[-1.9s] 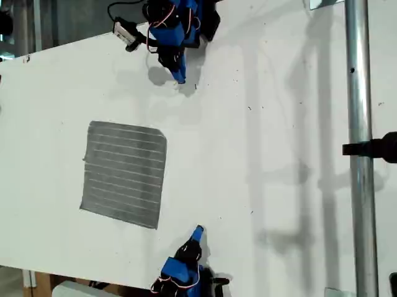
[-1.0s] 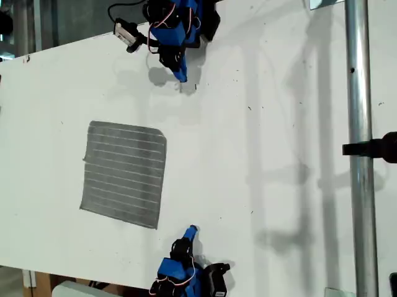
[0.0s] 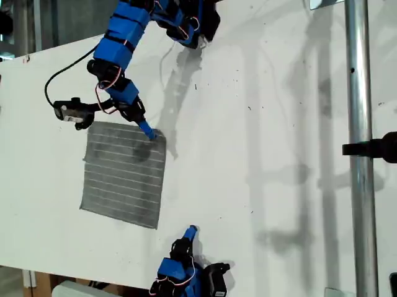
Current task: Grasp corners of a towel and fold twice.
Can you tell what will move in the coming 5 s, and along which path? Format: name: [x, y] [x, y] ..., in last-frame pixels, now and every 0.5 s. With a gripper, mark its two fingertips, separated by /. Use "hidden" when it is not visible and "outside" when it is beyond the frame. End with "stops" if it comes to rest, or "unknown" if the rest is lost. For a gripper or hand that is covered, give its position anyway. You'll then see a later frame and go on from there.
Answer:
grey striped towel: [124, 173] [123, 173] [122, 173] [122, 173] [122, 173] [122, 173] [122, 173] [122, 173] [122, 172] [133, 169] [167, 166]
robot's left gripper: [195, 226]/[195, 226] [195, 226]/[195, 226] [195, 226]/[195, 226] [193, 225]/[193, 225] [177, 222]/[177, 222] [138, 225]/[138, 226] [130, 222]/[126, 236] [149, 218]/[147, 232] [151, 217]/[151, 217] [159, 206]/[159, 206] [201, 205]/[200, 206]
robot's right gripper: [141, 118]/[148, 133] [142, 120]/[152, 136] [151, 134]/[160, 147] [152, 134]/[153, 134] [153, 136]/[153, 136] [153, 136]/[153, 136] [153, 136]/[153, 136] [154, 135]/[154, 135] [154, 135]/[154, 135] [162, 131]/[162, 131] [190, 116]/[190, 116]

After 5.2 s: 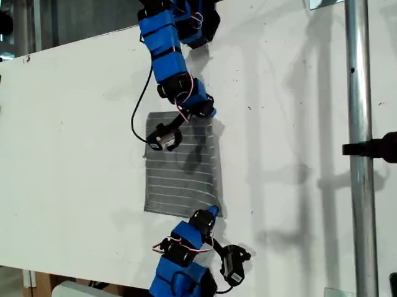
grey striped towel: [181, 165] [181, 165] [163, 166] [155, 165] [164, 165] [167, 166] [167, 166] [167, 166] [167, 166] [168, 168] [169, 172]
robot's left gripper: [218, 209]/[217, 210] [199, 208]/[199, 209] [145, 205]/[145, 206] [140, 203]/[140, 203] [173, 201]/[173, 203] [177, 214]/[175, 226] [173, 223]/[174, 225] [196, 223]/[196, 223] stops
robot's right gripper: [207, 110]/[207, 110] [185, 112]/[185, 113] [133, 111]/[133, 111] [134, 114]/[134, 114] [164, 115]/[164, 115] [161, 109]/[169, 122] [161, 76]/[160, 93] [179, 73]/[177, 78] [166, 90]/[163, 106] [164, 103]/[160, 121] [166, 129]/[165, 131]

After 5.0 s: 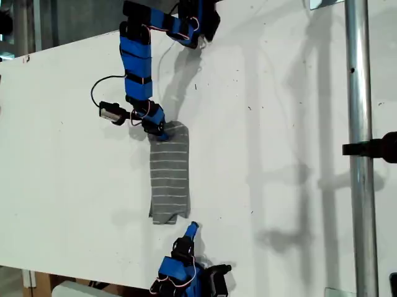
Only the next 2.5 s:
grey striped towel: [169, 172] [177, 124] [177, 125] [176, 137] [178, 140] [178, 140]
robot's right gripper: [166, 129]/[165, 131] [168, 79]/[167, 80] [162, 106]/[162, 106] [161, 139]/[160, 146] [134, 120]/[133, 122] [173, 75]/[173, 75]

